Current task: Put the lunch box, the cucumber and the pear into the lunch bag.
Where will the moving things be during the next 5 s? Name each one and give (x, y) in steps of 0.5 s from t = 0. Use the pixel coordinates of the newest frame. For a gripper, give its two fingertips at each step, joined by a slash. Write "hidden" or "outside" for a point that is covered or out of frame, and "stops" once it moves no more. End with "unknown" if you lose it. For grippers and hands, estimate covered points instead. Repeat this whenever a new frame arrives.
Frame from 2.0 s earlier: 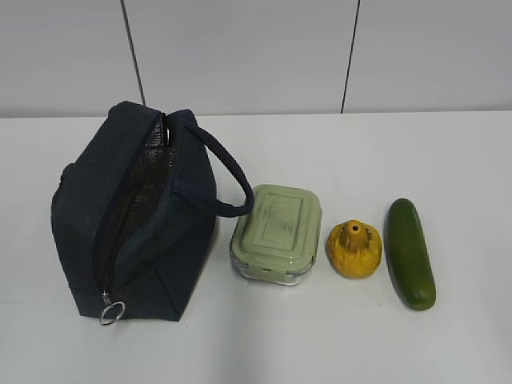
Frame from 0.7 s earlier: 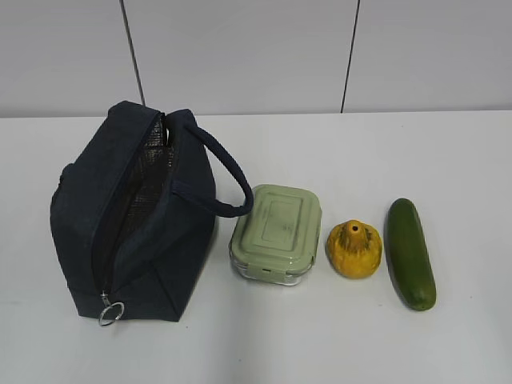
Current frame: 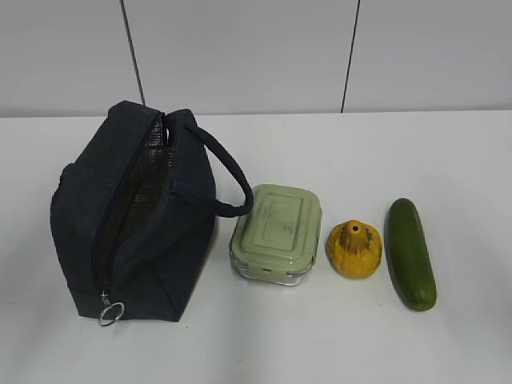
green cucumber: (410, 254) (410, 254) (410, 254) (410, 254) (410, 254) (410, 254) (410, 254) (410, 254) (412, 255) (418, 258) (374, 156)
robot's left gripper: outside (42, 160)/(57, 155) (36, 169)/(49, 165) (47, 184)/(62, 183) (77, 208)/(91, 206) (90, 207)/(90, 207) (89, 202)/(89, 202) stops
robot's right gripper: outside (492, 245)/outside (462, 212)/(485, 215) (462, 220)/(485, 222) (461, 223)/(484, 224) (450, 224)/(472, 226) (409, 194)/(434, 194) (392, 207)/(432, 204) (390, 234)/(428, 230) (390, 245)/(421, 242) (352, 145)/(381, 147)

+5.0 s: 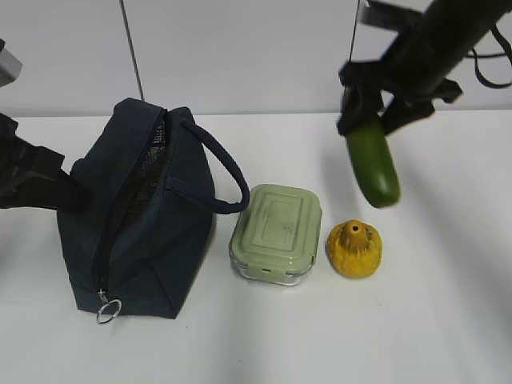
yellow pear: (354, 250) (354, 250) (354, 250) (354, 250) (354, 250) (355, 250) (355, 250) (352, 223) (197, 89) (170, 134) (157, 187)
green cucumber: (370, 146) (167, 86) (126, 130) (130, 176) (133, 214) (133, 214) (133, 214) (133, 214) (131, 214) stops
robot's right gripper: (337, 129)/(365, 132) (81, 16)/(118, 27) (110, 129)/(139, 121) (125, 105)/(163, 94) (324, 130)/(359, 117) (350, 225)/(386, 211) (334, 253)/(368, 233) (353, 232)/(364, 224) (212, 72)/(225, 69) (151, 155)/(162, 150) (155, 163)/(182, 149)

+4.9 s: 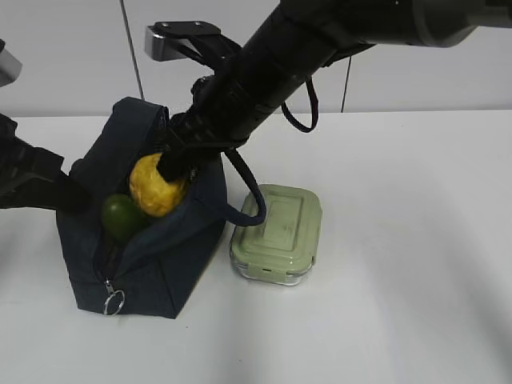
green-lidded lunch box: (276, 234) (276, 234) (276, 234) (276, 234) (276, 234) (276, 234) (276, 234) (276, 234) (274, 233) (268, 232) (276, 156)
yellow pear: (158, 185) (150, 198) hidden hidden hidden hidden hidden hidden hidden hidden hidden
green cucumber: (131, 218) (130, 220) (129, 220) (136, 214) (147, 204) (157, 195) (157, 195) (157, 195) (157, 195) (157, 195) (149, 194)
robot's right gripper: (163, 172)/(184, 161) (118, 167)/(152, 152) (67, 215)/(101, 194) (97, 261)/(123, 237) (121, 201)/(142, 179) (223, 95)/(248, 82) (313, 161)/(337, 160) (299, 223)/(324, 235) (285, 218)/(315, 237) (284, 228)/(300, 240) (294, 168)/(310, 176)

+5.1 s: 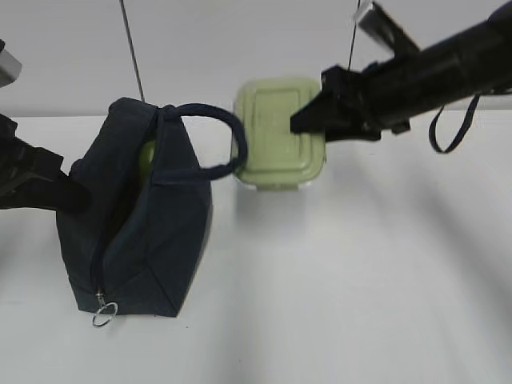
dark blue lunch bag: (139, 209) (137, 208) (141, 211) (142, 211) (149, 211) (152, 208) (147, 208) (144, 211) (142, 211) (153, 207) (209, 193)
green-lidded lunch box: (279, 134) (265, 51) (237, 55) (138, 94) (175, 143) (185, 170) (153, 190) (146, 204) (147, 205) (161, 202) (212, 196)
green cucumber: (147, 194) (152, 195) (152, 195) (153, 199) (155, 215) (149, 226) hidden hidden hidden hidden hidden
robot's left gripper: (88, 202)/(88, 202) (88, 202)/(88, 202) (88, 202)/(88, 202) (88, 202)/(88, 202) (89, 202)/(89, 202) (90, 199)/(90, 199) (89, 200)/(89, 200) (91, 201)/(91, 201) (91, 201)/(91, 201) (91, 183)/(91, 183) (159, 164)/(159, 164)
robot's right gripper: (292, 119)/(309, 127) (285, 31)/(303, 41) (249, 35)/(269, 43) (152, 84)/(176, 88) (195, 136)/(217, 132) (210, 168)/(232, 166) (134, 188)/(161, 185) (136, 115)/(172, 108) (171, 165)/(203, 156) (198, 165)/(198, 165) (284, 156)/(285, 156)

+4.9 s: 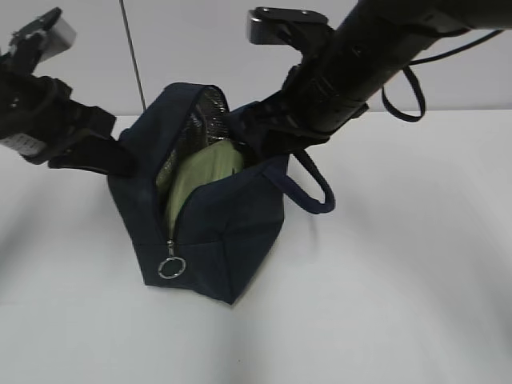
dark blue lunch bag: (203, 193) (241, 195) (245, 197) stops
green-lidded lunch box: (206, 196) (242, 198) (245, 200) stops
robot's left gripper: (140, 168)/(140, 168) (186, 167)/(190, 167) (158, 114)/(179, 115) (93, 153)/(116, 158) (44, 174)/(68, 182) (49, 175)/(72, 183) (49, 175)/(72, 182) (49, 174)/(72, 182) (50, 174)/(71, 181) (57, 177)/(78, 184) (57, 177)/(78, 185)
robot's right gripper: (271, 154)/(272, 154) (282, 158)/(301, 153) (274, 109)/(315, 96) (248, 220)/(292, 185) (223, 290)/(260, 249) (207, 327)/(238, 292) (189, 299)/(222, 273) (195, 317)/(226, 292) (185, 311)/(216, 286) (194, 304)/(211, 292) (206, 298)/(207, 297)

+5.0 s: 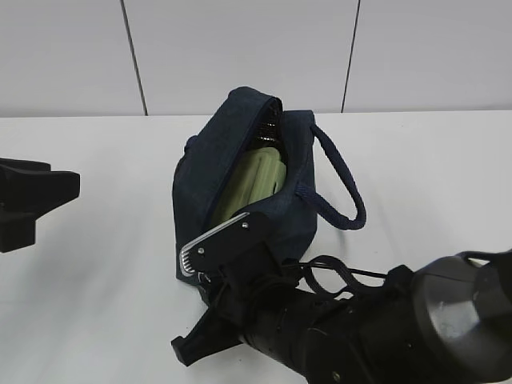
dark blue lunch bag: (247, 198) (248, 198) (242, 207) (228, 224) (228, 227) (227, 227) (230, 226) (234, 226) (236, 227) stops
robot's left gripper: (57, 177)/(78, 185) (78, 201)/(97, 209) (100, 228)/(117, 239) (131, 243)/(148, 263) (153, 251)/(170, 269) (172, 266)/(172, 267) (172, 264)/(172, 264) (172, 264)/(172, 264) (168, 228)/(182, 241) (135, 104)/(159, 103) (206, 91)/(227, 85)
robot's right gripper: (206, 298)/(207, 297) (199, 281)/(199, 281) (198, 240)/(199, 240) (166, 225)/(166, 225) (165, 231)/(166, 231) (165, 223)/(165, 222) (236, 135)/(237, 134) (292, 98)/(292, 98) (281, 108)/(282, 108) (280, 113)/(280, 113) (278, 116)/(279, 116)

